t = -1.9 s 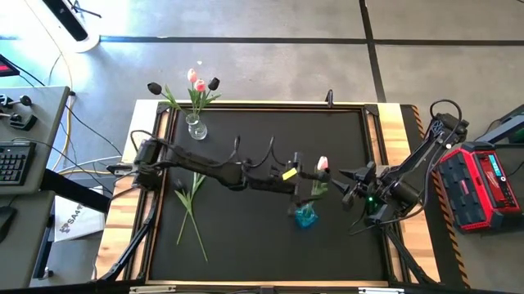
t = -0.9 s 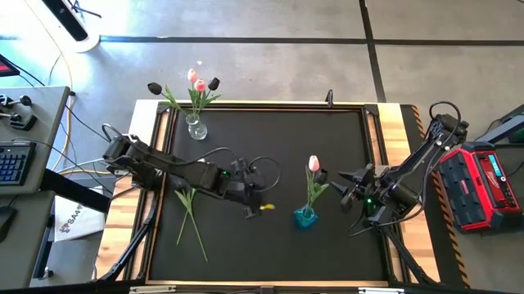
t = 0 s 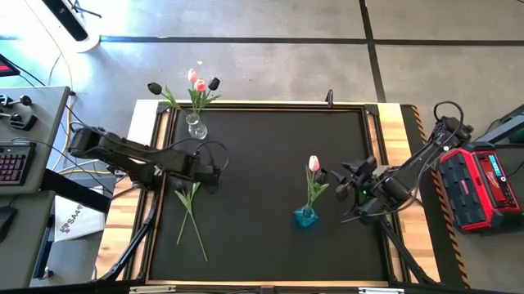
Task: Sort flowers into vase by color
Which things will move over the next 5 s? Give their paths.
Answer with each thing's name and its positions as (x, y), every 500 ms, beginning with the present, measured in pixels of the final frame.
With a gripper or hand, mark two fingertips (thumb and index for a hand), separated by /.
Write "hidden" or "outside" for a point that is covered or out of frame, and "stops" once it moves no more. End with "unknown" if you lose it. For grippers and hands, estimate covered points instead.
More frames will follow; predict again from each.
pink tulip: (192, 194) (192, 194) (193, 194) (215, 184) (234, 175) (245, 173) (256, 171) (278, 185) (289, 191) (296, 190) (302, 191)
black tulip: (189, 212) (189, 212) (189, 212) (204, 212) (216, 211) (213, 211) stops
left gripper: (193, 192)/(205, 186) (189, 186)/(202, 184) (195, 185)/(199, 184) (222, 174)/(224, 171) (244, 165)/(245, 162) (248, 166)/(248, 163) (251, 167)/(252, 164) (273, 183)/(274, 180) (287, 189)/(288, 185) (296, 184)/(297, 180) (298, 194)/(300, 182)

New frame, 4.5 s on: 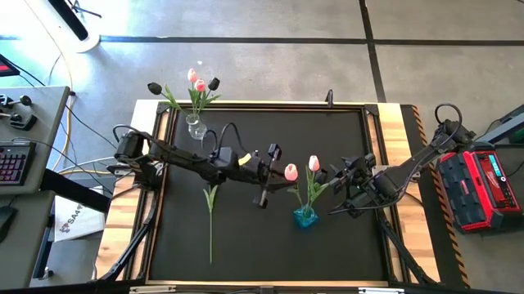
black tulip: (211, 211) (211, 211) (211, 211) (211, 211) (211, 211) (213, 210) (214, 209) (240, 205) (262, 200) (273, 197) (287, 196)
left gripper: (296, 184)/(297, 180) (298, 194)/(300, 182) (292, 198)/(295, 183) (253, 196)/(256, 181) (215, 198)/(229, 196) (220, 198)/(229, 196) (225, 198)/(229, 197) (252, 196)/(253, 193) (268, 200)/(269, 196) (273, 201)/(274, 198) (286, 195)/(287, 192)

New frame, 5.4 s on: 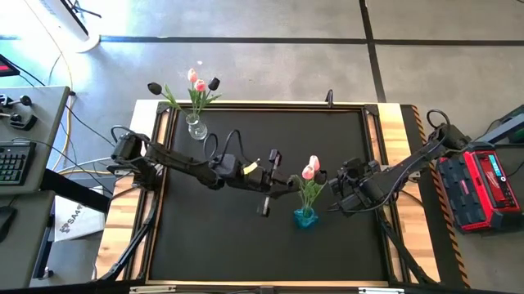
black tulip: (298, 194) (298, 203) (297, 208) stops
left gripper: (299, 190)/(299, 186) (289, 209)/(296, 194) (269, 208)/(273, 194) (250, 196)/(251, 184) (239, 173)/(239, 170) (240, 167)/(240, 165) (242, 162)/(242, 160) (236, 156)/(236, 154) (226, 154)/(226, 152) (220, 153)/(220, 151) (218, 152)/(218, 150)
right gripper: (330, 173)/(337, 167) (330, 173)/(337, 167) (330, 173)/(337, 167) (334, 166)/(342, 159) (353, 146)/(355, 144) (342, 153)/(344, 151) (331, 160)/(332, 158) (332, 158)/(333, 156) (339, 155)/(340, 154) stops

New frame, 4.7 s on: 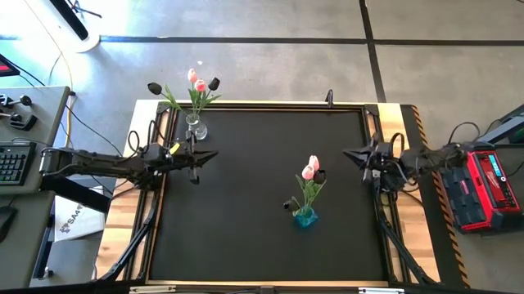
left gripper: (219, 153)/(219, 151) (218, 151)/(218, 150) (218, 151)/(218, 150) (219, 153)/(219, 151) (218, 152)/(218, 150) (212, 153)/(212, 151) (206, 155)/(206, 153) (207, 159)/(207, 158) stops
right gripper: (342, 152)/(342, 150) (333, 158)/(333, 156) (331, 159)/(331, 158) stops

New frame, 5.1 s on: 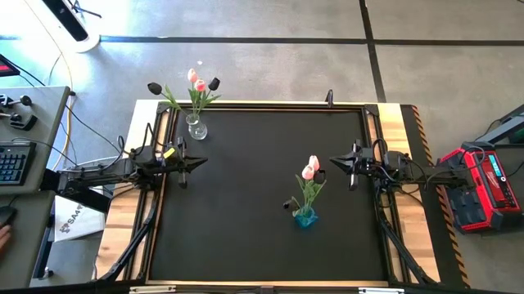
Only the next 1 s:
human hand: (0, 234)/(8, 226) (0, 221)/(9, 213) (0, 219)/(8, 211)

